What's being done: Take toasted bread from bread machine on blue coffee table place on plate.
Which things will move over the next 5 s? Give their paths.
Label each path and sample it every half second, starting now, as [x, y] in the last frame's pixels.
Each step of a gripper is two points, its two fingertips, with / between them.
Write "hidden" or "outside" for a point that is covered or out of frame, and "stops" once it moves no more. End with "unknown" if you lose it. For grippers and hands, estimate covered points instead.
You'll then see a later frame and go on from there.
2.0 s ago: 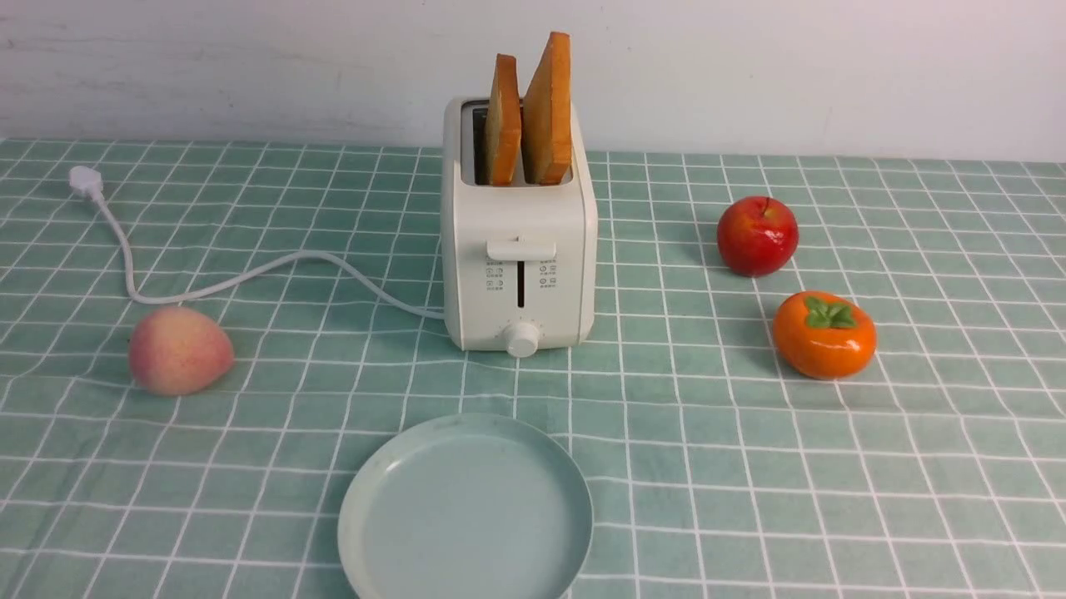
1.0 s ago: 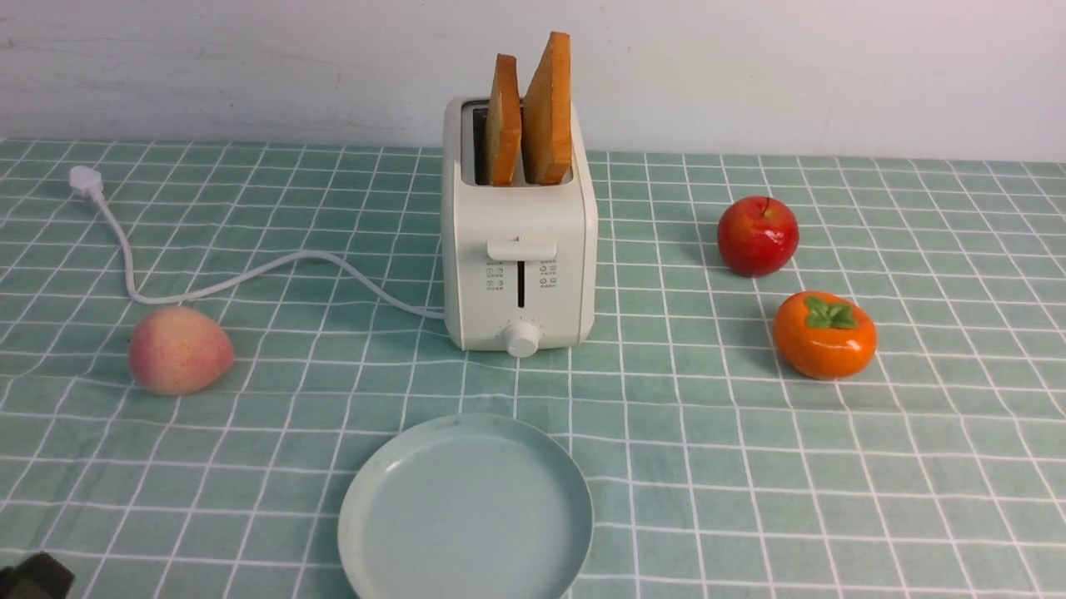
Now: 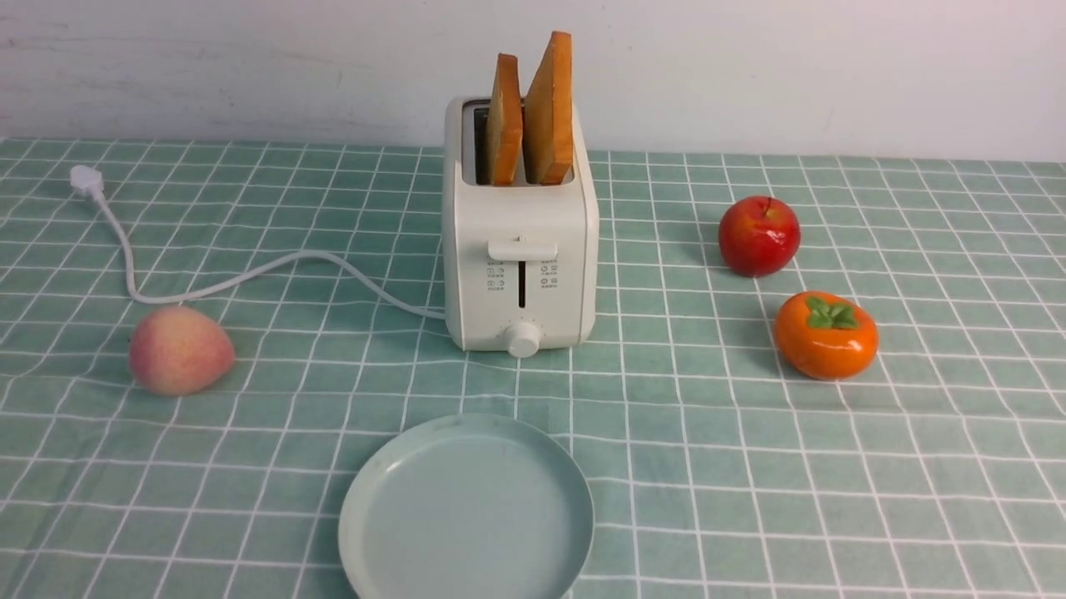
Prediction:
slice of toast: [548, 111] [548, 111] [548, 111] [549, 110] [583, 81] [665, 132] [519, 367] [491, 473] [517, 501] stops
robot's left gripper: outside outside [186, 589]/[186, 589] outside outside outside outside outside outside [179, 505]/[179, 505] [312, 170]/[312, 170]
robot's right gripper: outside outside [701, 100]/[713, 102] [540, 155]/[606, 152] [579, 130]/[593, 129] [730, 39]/[748, 40] [549, 433]/[561, 435] [508, 462]/[527, 469] [572, 457]/[609, 458] [810, 234]/[810, 234] outside

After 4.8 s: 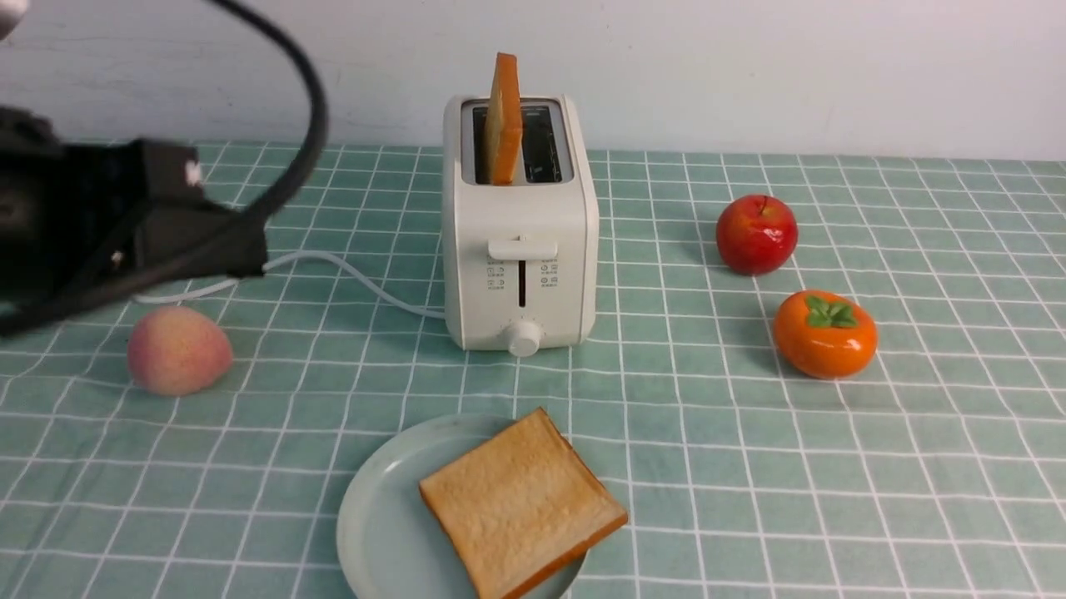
slice of toast: [503, 123] [503, 123] [503, 123] [488, 105] [445, 7] [466, 314] [537, 443] [503, 469] [489, 483] [475, 496] [463, 507]
robot's left gripper: [246, 261]/[246, 261] [428, 66]/[432, 64] [474, 114]/[535, 100] [491, 72]/[494, 71] outside [451, 280]/[454, 279] [503, 375]/[506, 374] [434, 410]/[436, 409] [328, 405]/[381, 401] [88, 293]/[88, 293] outside

